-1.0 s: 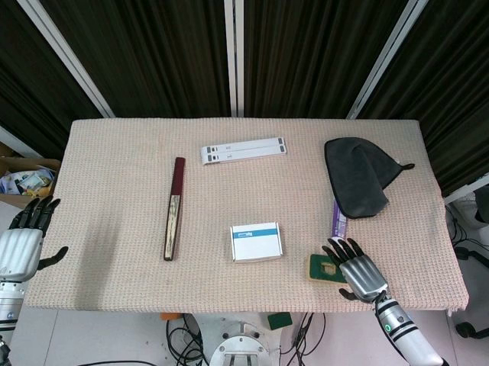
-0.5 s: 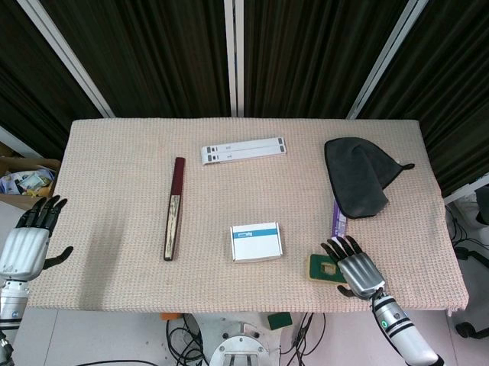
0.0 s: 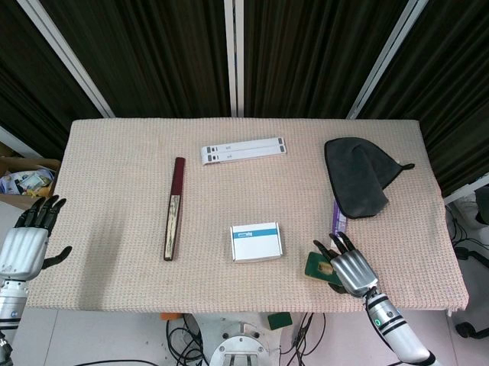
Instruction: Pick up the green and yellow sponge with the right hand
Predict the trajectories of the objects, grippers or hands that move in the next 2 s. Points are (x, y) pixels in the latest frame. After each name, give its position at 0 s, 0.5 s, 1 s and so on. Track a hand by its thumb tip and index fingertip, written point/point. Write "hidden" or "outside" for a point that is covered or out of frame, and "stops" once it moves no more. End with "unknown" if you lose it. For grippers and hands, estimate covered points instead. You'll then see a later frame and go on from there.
green and yellow sponge: (325, 269) (317, 251) (292, 211) (265, 195) (254, 188)
left robot hand: (71, 247)/(65, 200) (70, 248)/(63, 200) (68, 247)/(62, 199) (64, 245)/(57, 198) (62, 244)/(54, 196)
right robot hand: (329, 283)/(314, 241) (324, 260)/(314, 232) (297, 222)/(287, 191) (264, 210)/(252, 171) (276, 206)/(264, 161)

